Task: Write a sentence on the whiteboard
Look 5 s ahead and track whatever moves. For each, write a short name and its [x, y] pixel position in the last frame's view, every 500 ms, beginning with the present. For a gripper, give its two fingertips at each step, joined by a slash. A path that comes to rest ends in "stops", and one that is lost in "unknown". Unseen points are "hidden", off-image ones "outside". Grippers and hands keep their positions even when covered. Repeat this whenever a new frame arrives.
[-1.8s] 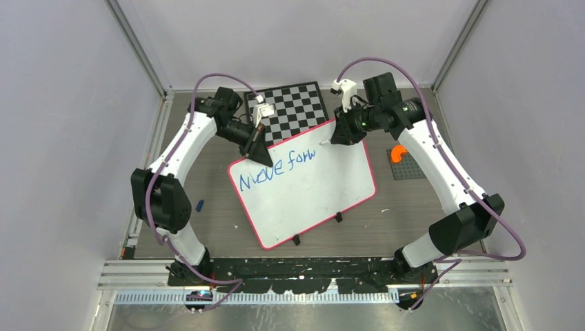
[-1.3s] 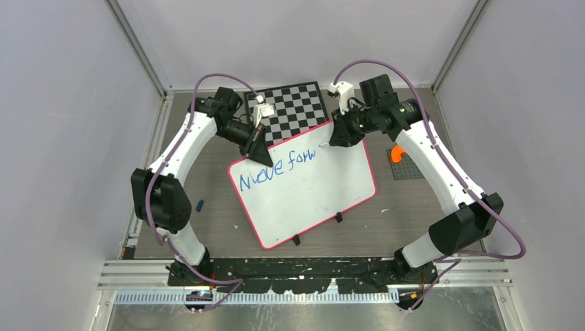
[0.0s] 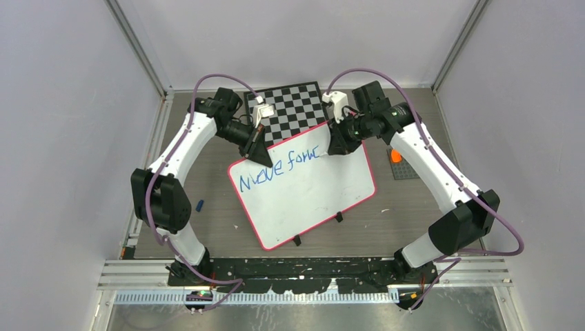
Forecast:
white marker pen: [331, 153] [332, 151] [334, 150] [336, 150] [338, 149] [341, 148] [344, 144] [346, 143] [345, 146] [346, 146] [347, 139]
robot's right gripper: [331, 151]/[333, 150] [331, 143]/[333, 141] [334, 149]/[335, 148] [334, 142]/[336, 140] [338, 145]/[340, 143] [339, 146]/[341, 144] [342, 142]/[343, 141] [345, 142]/[347, 140] [344, 143]/[346, 142] [345, 149]/[347, 148] [346, 136]/[348, 134]

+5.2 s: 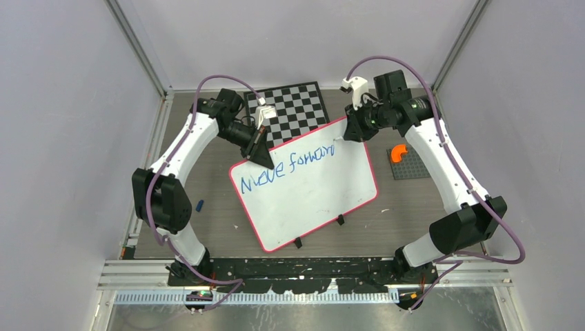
white marker pen: [346, 138] [349, 150] [348, 150] [329, 166] [311, 181] [300, 187] [295, 192] [294, 194] [296, 203] stops
robot's left gripper: [274, 167]/[274, 167] [274, 167]/[274, 167] [274, 166]/[275, 167] [266, 167]/[270, 172] [256, 168]/[260, 172] [257, 170]/[259, 172] stops
robot's right gripper: [346, 137]/[348, 136] [349, 149]/[351, 148] [347, 149]/[349, 148] [329, 165]/[330, 163] [310, 181]/[311, 179] [300, 187]/[301, 185] [294, 195]/[295, 192] [292, 191]/[293, 188] [296, 203]/[298, 200] [296, 202]/[297, 199] [298, 198]/[300, 196]

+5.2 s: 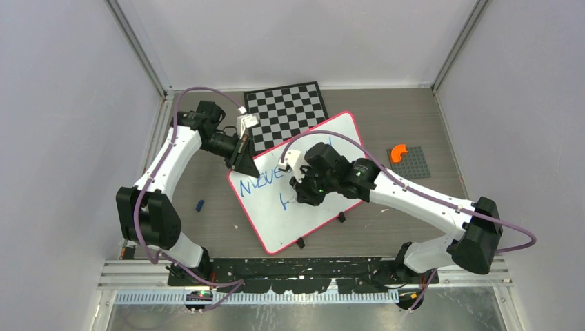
white marker pen: [299, 199] [301, 198] [304, 197] [304, 197] [302, 197] [305, 200] [307, 195] [308, 189] [309, 187] [312, 196] [315, 191]
robot's right gripper: [300, 198]/[301, 196] [296, 204]/[297, 201] [304, 197]/[305, 195] [304, 195]/[305, 193] [302, 195]/[303, 193] [305, 199]/[306, 196] [305, 191]/[306, 188] [309, 188]/[310, 185] [308, 184]/[310, 182] [312, 196]/[313, 194] [315, 188]/[316, 186]

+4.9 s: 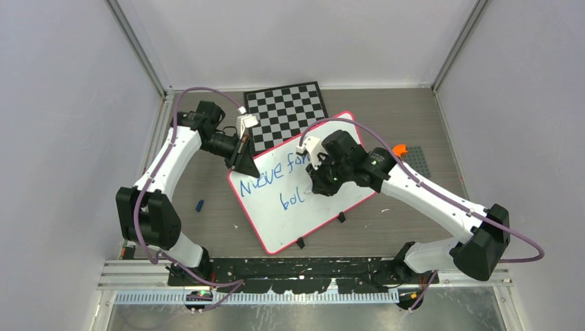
white marker pen: [315, 191] [314, 189] [314, 188] [317, 191] [318, 180] [320, 178] [323, 180] stops
robot's right gripper: [315, 190]/[316, 188] [315, 186]/[317, 184] [313, 185]/[315, 183] [316, 193]/[317, 191] [317, 176]/[319, 174] [320, 187]/[321, 185] [324, 185]/[326, 183] [322, 178]/[324, 176] stops

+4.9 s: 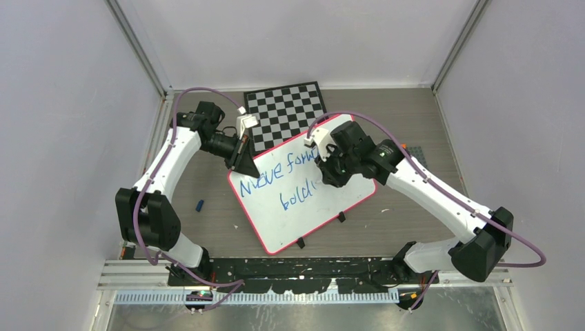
white marker pen: [326, 182] [326, 179] [329, 185] [332, 176] [334, 183] [331, 186] [332, 187] [339, 181] [339, 166] [341, 146] [357, 129]
robot's left gripper: [259, 175]/[260, 175] [259, 175]/[260, 175] [259, 175]/[260, 175] [260, 175]/[260, 175] [259, 175]/[260, 175] [259, 175]/[260, 175] [259, 175]/[260, 175] [260, 175]/[260, 176] [256, 172]/[260, 176] [233, 135]/[246, 145] [177, 166]/[198, 167]
robot's right gripper: [326, 180]/[327, 178] [327, 177]/[328, 175] [329, 182]/[331, 180] [331, 175]/[333, 173] [333, 181]/[334, 179] [328, 190]/[330, 188] [334, 184]/[336, 182] [338, 187]/[340, 185] [332, 176]/[334, 174] [339, 146]/[342, 145] [358, 130]/[360, 130]

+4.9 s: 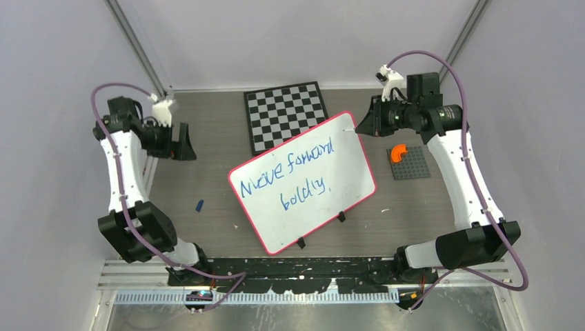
white marker pen: [357, 129] [358, 133] [364, 131] [371, 129] [369, 129] [368, 130] [366, 130] [364, 130] [355, 131] [343, 135] [330, 152]
blue marker cap: [199, 206] [199, 206] [199, 206] [199, 206] hidden hidden hidden hidden [192, 143] [250, 147] [274, 166]
robot's left gripper: [176, 154]/[197, 156] [190, 195]/[202, 196] [194, 202]/[203, 204] [198, 204]/[204, 206] [199, 212]/[203, 214] [200, 211]/[204, 213] [201, 210]/[207, 212] [202, 207]/[203, 207] [181, 139]/[183, 140] [254, 159]/[255, 161] [279, 180]/[279, 181]
robot's right gripper: [357, 130]/[359, 130] [358, 133]/[361, 133] [369, 134]/[371, 135] [370, 128]/[372, 128] [367, 130]/[370, 130] [365, 129]/[368, 129] [365, 130]/[367, 130] [364, 131]/[366, 131] [356, 131]/[358, 131] [342, 136]/[343, 136] [326, 156]/[327, 156]

